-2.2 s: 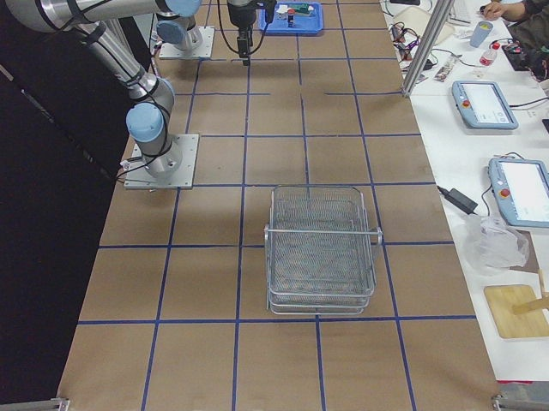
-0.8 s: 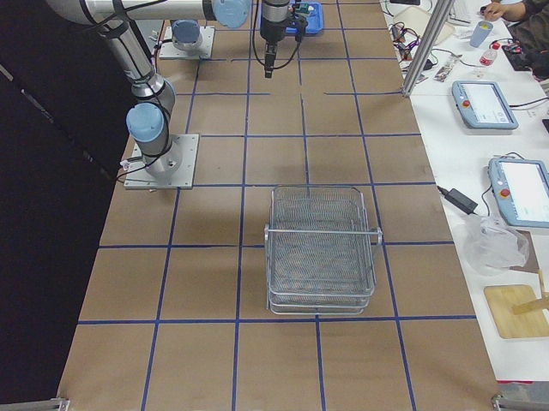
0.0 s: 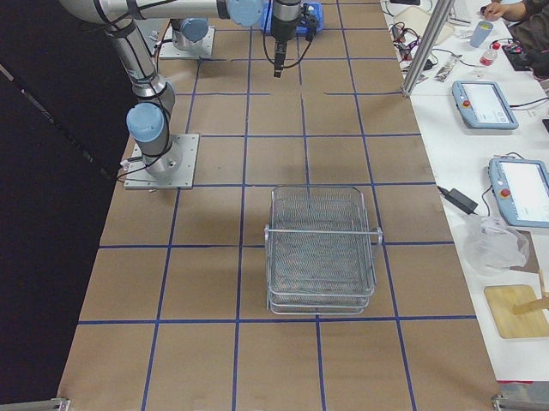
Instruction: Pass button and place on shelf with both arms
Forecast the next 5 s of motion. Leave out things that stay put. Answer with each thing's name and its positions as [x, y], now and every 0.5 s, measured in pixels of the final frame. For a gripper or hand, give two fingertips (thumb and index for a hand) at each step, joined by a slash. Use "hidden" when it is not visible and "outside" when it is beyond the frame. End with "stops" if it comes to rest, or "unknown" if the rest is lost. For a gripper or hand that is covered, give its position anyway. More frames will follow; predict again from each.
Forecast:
robot's left gripper: [292, 5]/[292, 15] [290, 8]/[291, 17] [293, 8]/[293, 17] [292, 8]/[292, 17] [292, 11]/[292, 15] [294, 10]/[294, 13] [301, 20]/[301, 19] [303, 30]/[303, 26] [301, 36]/[301, 30] [297, 36]/[296, 30] [297, 36]/[296, 29]
robot's right gripper: [279, 60]/[277, 77] [280, 59]/[278, 76] [281, 59]/[278, 76] [281, 59]/[279, 76] [281, 59]/[279, 77] [285, 59]/[282, 76] [290, 60]/[286, 79] [296, 57]/[284, 79] [308, 41]/[288, 61] [313, 37]/[289, 51] [310, 44]/[285, 54]

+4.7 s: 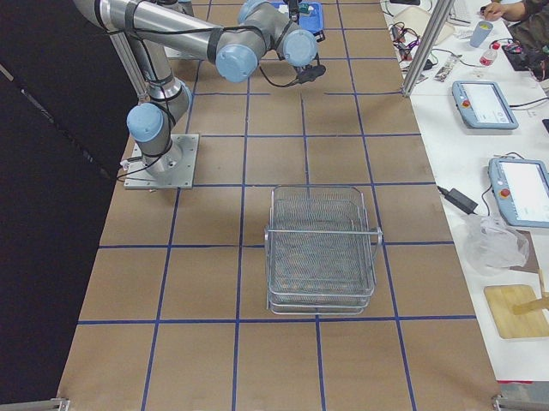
red-capped push button: [293, 19] [293, 27] [293, 33] [293, 35] [293, 36] [293, 35] [293, 33] hidden hidden hidden hidden
robot's left gripper: [296, 35]/[296, 29] [296, 37]/[296, 30] [296, 37]/[296, 30] [296, 37]/[295, 30] [295, 37]/[295, 30] [296, 37]/[295, 30] [296, 36]/[296, 29] [296, 37]/[296, 29] [296, 37]/[296, 29] [296, 37]/[296, 22] [304, 34]/[307, 21]
robot's right gripper: [314, 39]/[289, 50] [306, 45]/[282, 54] [304, 45]/[279, 54] [310, 44]/[285, 52] [312, 50]/[286, 56] [312, 48]/[287, 53] [310, 44]/[285, 49] [306, 45]/[289, 48] [302, 46]/[294, 48] [305, 49]/[296, 51] [313, 79]/[304, 83]

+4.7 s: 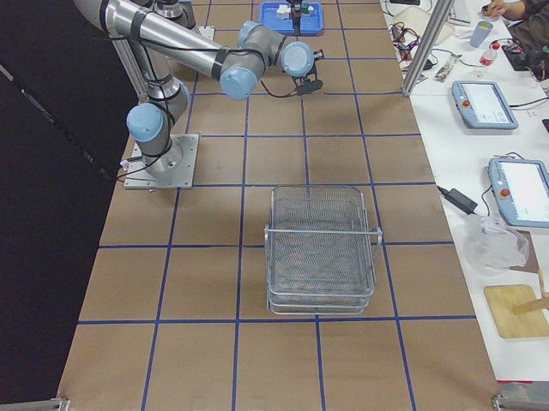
red-capped push button: hidden hidden [301, 134] [306, 168] [309, 179] [312, 191] [314, 201] stops
person's hand: [487, 9]/[484, 12] outside outside outside outside outside outside outside outside outside [513, 10]/[508, 9]
robot's left gripper: [298, 35]/[299, 19] [309, 30]/[314, 20] [312, 18]/[319, 18] outside/[313, 7] outside/[306, 0] outside outside outside outside outside outside
robot's right gripper: [309, 61]/[300, 64] [312, 96]/[305, 103] [310, 136]/[305, 144] [315, 174]/[313, 182] [318, 193]/[316, 202] [320, 197]/[318, 212] [315, 168]/[312, 192] [294, 104]/[292, 127] [279, 67]/[276, 85] [273, 61]/[271, 77] [271, 63]/[266, 79]

